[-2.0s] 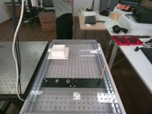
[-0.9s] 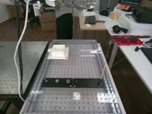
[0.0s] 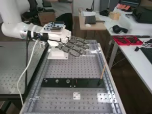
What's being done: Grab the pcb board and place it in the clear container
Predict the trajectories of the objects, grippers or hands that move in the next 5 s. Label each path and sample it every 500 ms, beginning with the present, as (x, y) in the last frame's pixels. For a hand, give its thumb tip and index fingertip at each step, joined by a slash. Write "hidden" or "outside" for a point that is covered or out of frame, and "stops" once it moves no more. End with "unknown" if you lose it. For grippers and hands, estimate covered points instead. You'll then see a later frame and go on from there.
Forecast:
five-fingered robot hand: (77, 45)/(89, 43) (75, 60)/(87, 60) (74, 70)/(85, 71) (76, 74)/(84, 74) (77, 75)/(83, 73) (77, 77)/(82, 75) (77, 78)/(82, 76) (77, 79)/(82, 77) (77, 80)/(82, 78) stops
human hand in black glove on the left: (69, 1)/(72, 2) (68, 6)/(71, 7) (68, 9)/(72, 10) (69, 10)/(73, 10) (70, 10)/(74, 11) (71, 11)/(74, 12) (71, 12)/(75, 13) (71, 12)/(75, 13) stops

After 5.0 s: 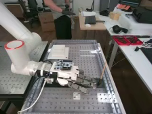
five-fingered robot hand: (77, 80)/(81, 79) (77, 80)/(81, 79) (77, 81)/(81, 79) (77, 80)/(82, 79) (78, 67)/(82, 65) (79, 54)/(83, 51) (82, 43)/(86, 40) (87, 33)/(91, 31) (89, 42)/(93, 40) (88, 48)/(96, 46) (87, 39)/(96, 36)
human hand in black glove on the left: (72, 13)/(76, 14) (72, 14)/(76, 14) (72, 14)/(76, 15) (72, 13)/(76, 14) outside outside outside (76, 3)/(79, 2) (76, 6)/(80, 6) (76, 7)/(80, 7) outside

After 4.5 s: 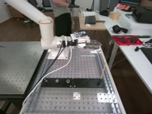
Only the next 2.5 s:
five-fingered robot hand: (88, 48)/(96, 46) (87, 39)/(96, 36) (85, 30)/(96, 26) (75, 23)/(88, 21) stops
bare human hand on the right: outside outside (85, 20)/(90, 20) (85, 19)/(89, 20) (84, 17)/(88, 17) outside

